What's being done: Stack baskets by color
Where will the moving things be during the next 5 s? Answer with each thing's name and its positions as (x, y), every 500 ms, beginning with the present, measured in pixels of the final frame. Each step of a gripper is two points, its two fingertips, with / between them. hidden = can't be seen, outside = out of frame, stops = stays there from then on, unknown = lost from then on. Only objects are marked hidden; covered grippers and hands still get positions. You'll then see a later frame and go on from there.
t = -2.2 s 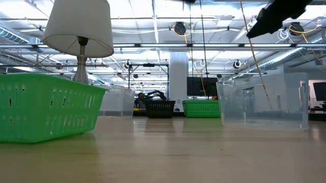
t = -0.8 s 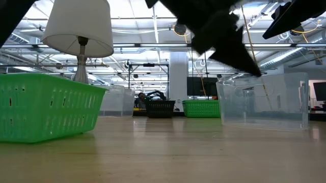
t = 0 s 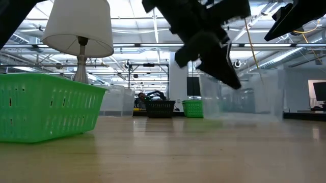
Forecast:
clear plastic bin: (241, 96) (192, 53) (156, 32) (142, 51) (127, 74) (122, 78) (118, 81) (114, 84) (111, 86) (110, 86) (109, 84)
robot's left gripper: (238, 85)/(238, 85) (187, 48)/(187, 48) (152, 18)/(152, 18) (140, 49)/(140, 49) (126, 68)/(126, 68) (115, 68)/(115, 68) (111, 75)/(111, 75) (107, 76)/(107, 76) (102, 77)/(102, 77) (101, 76)/(101, 76) (97, 74)/(97, 74)
robot's right gripper: (273, 34)/(266, 39) (273, 35)/(267, 40) (275, 49)/(269, 51) (276, 48)/(269, 51) (277, 48)/(270, 51) (276, 47)/(269, 50) (275, 44)/(267, 48) stops

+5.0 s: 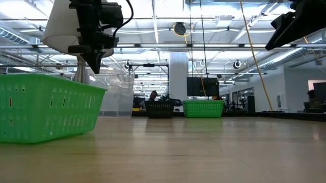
clear plastic bin: (109, 84) (108, 84) (109, 85) (109, 88) (109, 88) (109, 89) (107, 89) (105, 90) (105, 93) (105, 96) (107, 100)
robot's left gripper: (97, 74)/(97, 74) (94, 74)/(94, 74) (100, 73)/(98, 74) (97, 73)/(93, 74) (100, 76)/(98, 77) (101, 86)/(99, 87) (101, 82)/(101, 82) (99, 77)/(98, 78) (101, 73)/(100, 75) (102, 91)/(101, 92) (102, 97)/(102, 98)

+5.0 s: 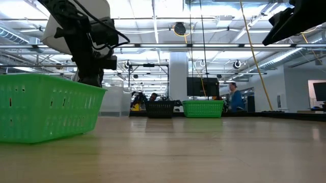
small black basket: hidden hidden hidden hidden hidden hidden hidden (208, 29) (177, 29) (165, 47) (160, 75)
robot's left gripper: (102, 97)/(102, 98) (103, 86)/(103, 87) (111, 56)/(110, 56) (109, 39)/(108, 38) (113, 35)/(113, 34) (121, 41)/(121, 40) (121, 33)/(120, 32) (106, 44)/(106, 44) (113, 70)/(112, 70) (123, 76)/(123, 76) (125, 79)/(125, 80)
robot's right gripper: (272, 39)/(264, 43) (294, 36)/(283, 46) outside outside outside outside outside (210, 15)/(210, 15) (175, 17)/(175, 17) (164, 35)/(164, 35) (159, 75)/(159, 75)

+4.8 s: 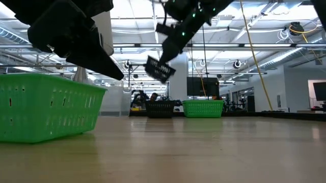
small black basket: (159, 70) (161, 83) (162, 90) (163, 93) (161, 100) (160, 106) stops
green plastic basket: (42, 108) (42, 108) (42, 108) (42, 108) (42, 108) (42, 108) (42, 108) (42, 108) (42, 108) (51, 101) (111, 74)
robot's left gripper: (123, 78)/(123, 78) (129, 82)/(129, 83) (128, 84)/(128, 84) (128, 84)/(128, 84) (122, 85)/(122, 85) (70, 35)/(57, 28) (2, 11)/outside outside outside outside (90, 56)/(90, 56)
robot's right gripper: (159, 62)/(159, 62) (160, 82)/(160, 82) (162, 86)/(162, 86) (162, 87)/(162, 86) (161, 75)/(162, 73) (195, 44)/(193, 47) (228, 21)/(222, 27) (230, 17)/(224, 24) (227, 15)/(221, 22) (206, 8)/(202, 15) (189, 16)/(189, 20)

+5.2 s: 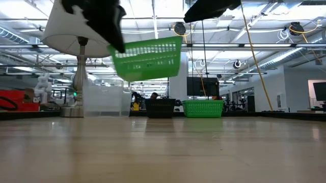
green plastic basket: (146, 59) (167, 64) (179, 65) (184, 63) (187, 64) (189, 66) (190, 67) (192, 69) (194, 72) (197, 80) (199, 89)
robot's left gripper: (123, 52)/(123, 53) (150, 53)/(150, 53) (158, 65)/(158, 65) (164, 60)/(164, 60) (168, 53)/(168, 55) (144, 28)/(146, 27) (130, 65)/(131, 66) (156, 68)/(156, 67) (161, 63)/(161, 63) stops
robot's right gripper: (187, 18)/(187, 22) (181, 38)/(182, 39) (184, 47)/(184, 48) (186, 54)/(187, 54) (189, 57)/(189, 57) (194, 61)/(194, 61) (191, 57)/(191, 57) (195, 61)/(195, 61) (196, 63)/(196, 63) (199, 74)/(199, 74) (201, 82)/(201, 82)

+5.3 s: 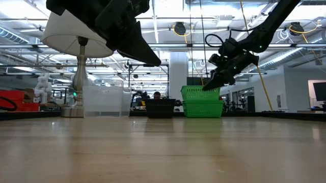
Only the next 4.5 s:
green plastic basket: (201, 95) (202, 101) (203, 107) stops
robot's left gripper: (160, 64)/(160, 64) (160, 64)/(161, 63) (160, 49)/(160, 48) (141, 24)/(141, 23) (120, 32)/(119, 31) (114, 46)/(114, 46) (98, 51)/(98, 50) (93, 47)/(93, 47) (92, 44)/(92, 44) (90, 40)/(90, 40)
robot's right gripper: (203, 87)/(203, 86) (205, 89)/(204, 89) (207, 71)/(207, 73) (228, 34)/(228, 36) (249, 43)/(249, 43) (262, 53)/(262, 53) (266, 50)/(266, 50) (270, 41)/(270, 41) (266, 38)/(266, 38) (255, 47)/(255, 47)

